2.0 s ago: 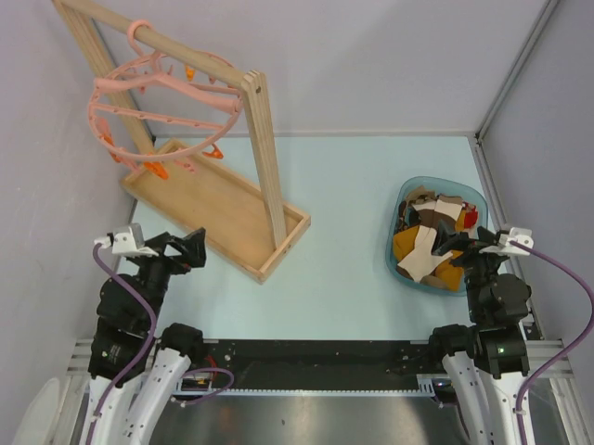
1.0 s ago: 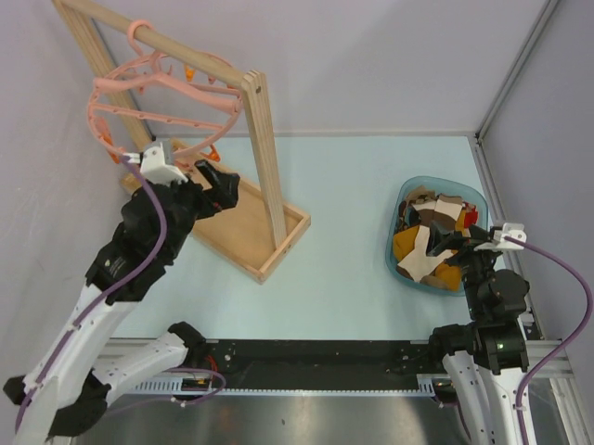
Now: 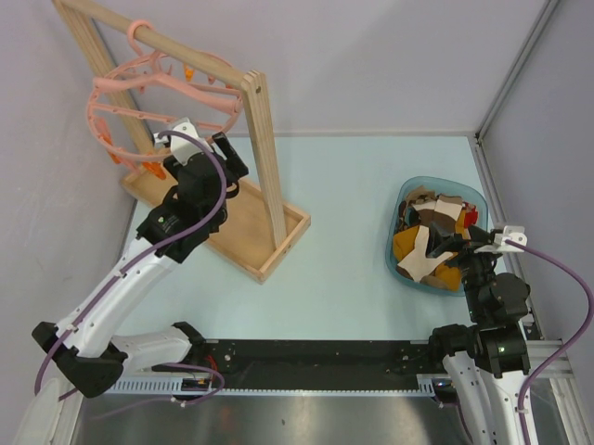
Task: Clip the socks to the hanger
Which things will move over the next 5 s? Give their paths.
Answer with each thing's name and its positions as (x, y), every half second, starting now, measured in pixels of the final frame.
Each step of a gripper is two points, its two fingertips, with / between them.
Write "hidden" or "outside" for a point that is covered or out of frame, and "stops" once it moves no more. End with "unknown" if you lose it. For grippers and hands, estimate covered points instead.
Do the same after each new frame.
pink round clip hanger: (163, 104) (163, 104) (163, 104) (163, 103) (167, 100) (171, 102) (166, 105) (175, 101) (179, 104) stops
robot's left gripper: (202, 164)/(231, 150) (198, 160)/(225, 146) (197, 158)/(220, 145) (201, 153)/(213, 147) (207, 155)/(214, 152) (218, 157)/(226, 156) (222, 162)/(227, 162) (221, 167)/(226, 167) (230, 171)/(235, 171) stops
robot's right gripper: (432, 222)/(469, 224) (432, 222)/(469, 224) (432, 222)/(468, 224) (432, 222)/(468, 224) (430, 222)/(467, 223) (412, 224)/(445, 225) (428, 217)/(460, 227) (433, 202)/(465, 216) (364, 201)/(394, 195) (282, 212)/(310, 195) (261, 213)/(289, 195)

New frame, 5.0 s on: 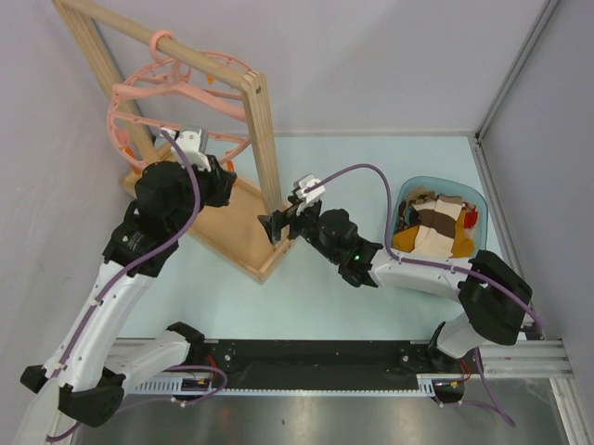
pink round clip hanger: (181, 106) (184, 107) (210, 102) (213, 104) (214, 105) (214, 106) (213, 105) (216, 103) (218, 100) (218, 98) (219, 95)
wooden stand with tray base: (197, 161) (200, 158) (210, 150) stops
robot's left gripper: (230, 173)/(234, 174) (229, 175)/(234, 176) (243, 175)/(248, 176) (258, 173)/(262, 175) (264, 172)/(268, 173) (263, 173)/(267, 174) (253, 176)/(259, 178) (221, 192)/(249, 187) (210, 186)/(238, 178) (207, 180)/(233, 168) (218, 178)/(242, 169)
robot's right gripper: (260, 215)/(288, 197) (272, 198)/(301, 185) (296, 184)/(323, 173) (273, 201)/(288, 182) (260, 197)/(271, 178) (257, 188)/(260, 181) (250, 188)/(252, 184) (238, 191)/(240, 187) (234, 190)/(237, 186) (235, 187)/(238, 184) (236, 185)/(240, 182)

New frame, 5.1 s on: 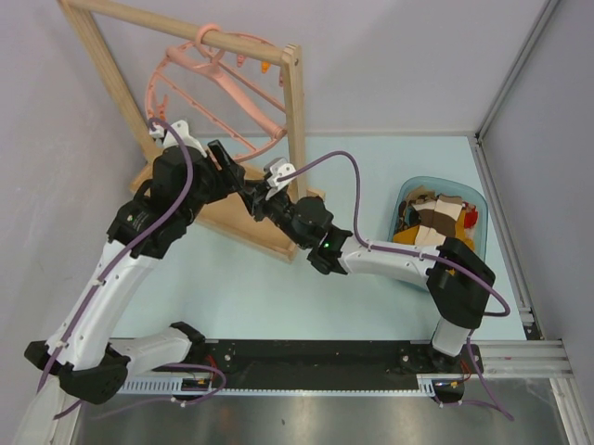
cream and brown striped sock: (432, 238) (432, 238) (432, 238) (432, 238) (432, 238) (432, 238) (432, 238) (432, 238) (431, 237) (417, 231) (319, 227)
cream and brown striped sock: (425, 225) (425, 225) (425, 225) (425, 225) (425, 225) (425, 225) (425, 225) (425, 225) (425, 225) (422, 224) (411, 223)
robot's left gripper: (218, 178)/(242, 169) (221, 176)/(241, 168) (223, 173)/(239, 167) (230, 167)/(234, 165) (229, 166)/(233, 164) (225, 166)/(229, 165) (227, 167)/(232, 166) (231, 166)/(236, 165) (233, 166)/(238, 165) (237, 166)/(242, 165) (242, 166)/(246, 165)
robot's right gripper: (236, 185)/(240, 182) (235, 185)/(240, 182) (235, 185)/(239, 182) (231, 191)/(243, 182) (269, 209)/(296, 193) (406, 190)/(436, 195) (439, 202)/(459, 210) (441, 206)/(448, 208) (453, 204)/(457, 205) (411, 185)/(412, 185) (294, 206)/(295, 205)

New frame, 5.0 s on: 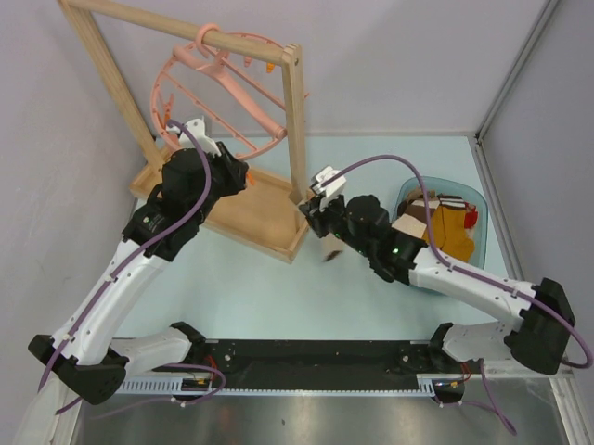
cream and brown striped sock: (321, 227) (297, 224) (283, 223) (275, 225) (273, 224) (271, 227) (266, 214) (258, 212) (252, 209) stops
robot's left gripper: (241, 166)/(245, 165) (246, 166)/(250, 165) (248, 166)/(252, 165) (248, 166)/(252, 165) (250, 166)/(254, 165) (237, 171)/(266, 168) (213, 169)/(244, 166) (212, 176)/(242, 175) (173, 181)/(206, 173) (188, 180)/(215, 174) (188, 174)/(213, 168)
robot's right gripper: (302, 205)/(302, 204) (267, 206)/(267, 206) (260, 199)/(260, 199) (259, 198)/(260, 198) (258, 194)/(258, 194) (258, 193)/(260, 191) (256, 195)/(267, 185) (256, 197)/(269, 186) (261, 194)/(279, 179) (260, 200)/(286, 179) (276, 196)/(305, 174)

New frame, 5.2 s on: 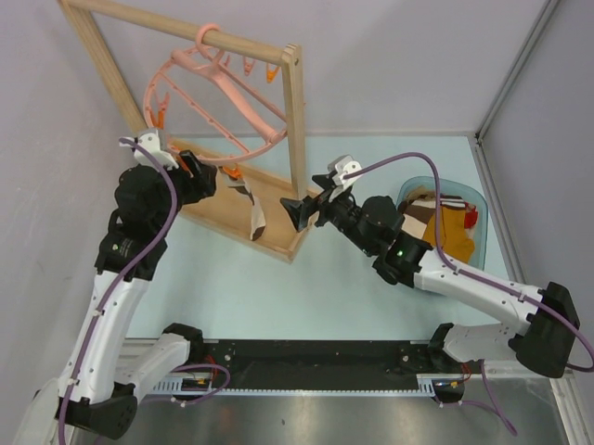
cream and brown striped sock: (411, 223) (411, 223) (411, 223) (411, 223) (411, 223) (411, 223) (411, 223) (411, 223) (412, 224) (416, 235) (421, 247)
robot's left gripper: (189, 172)/(213, 167) (194, 173)/(216, 169) (196, 172)/(217, 168) (200, 168)/(217, 165) (201, 167)/(212, 165) (201, 168)/(208, 167) stops
robot's right gripper: (282, 198)/(312, 177) (291, 202)/(321, 181) (293, 204)/(323, 183) (294, 205)/(324, 183) (296, 212)/(325, 192) (343, 206)/(377, 197) (416, 203)/(446, 213) (422, 204)/(442, 214) (427, 206)/(428, 206) (436, 210)/(436, 210) (435, 242)/(453, 255)

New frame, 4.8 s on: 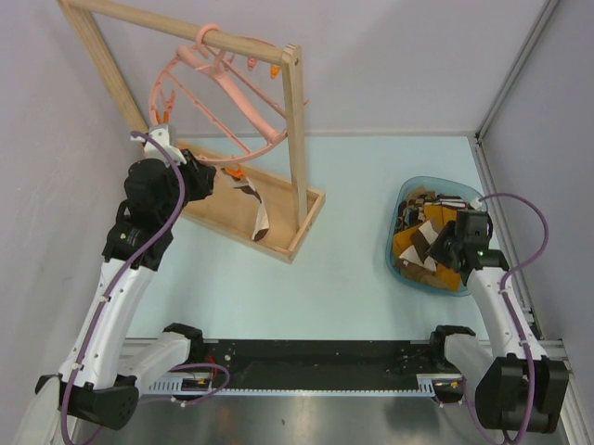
cream and brown striped sock: (420, 247) (422, 247) (423, 247) (422, 243) (418, 236) (421, 240) (422, 242) (408, 228) (306, 230) (254, 241) (243, 224)
robot's left gripper: (206, 169)/(212, 168) (205, 170)/(211, 168) (206, 170)/(212, 169) (205, 169)/(211, 168) (208, 169)/(214, 168) (212, 170)/(218, 169) (212, 170)/(218, 169) (214, 170)/(220, 169) (219, 171)/(224, 170) (225, 169)/(230, 168) (226, 169)/(232, 169)
robot's right gripper: (428, 249)/(434, 253) (437, 232)/(451, 243) (434, 228)/(445, 238) (439, 229)/(440, 230) (425, 200)/(425, 200) (449, 233)/(456, 238) (453, 234)/(453, 234) (423, 200)/(423, 200) (300, 203)/(300, 203) (244, 210)/(244, 210) (238, 200)/(238, 200)

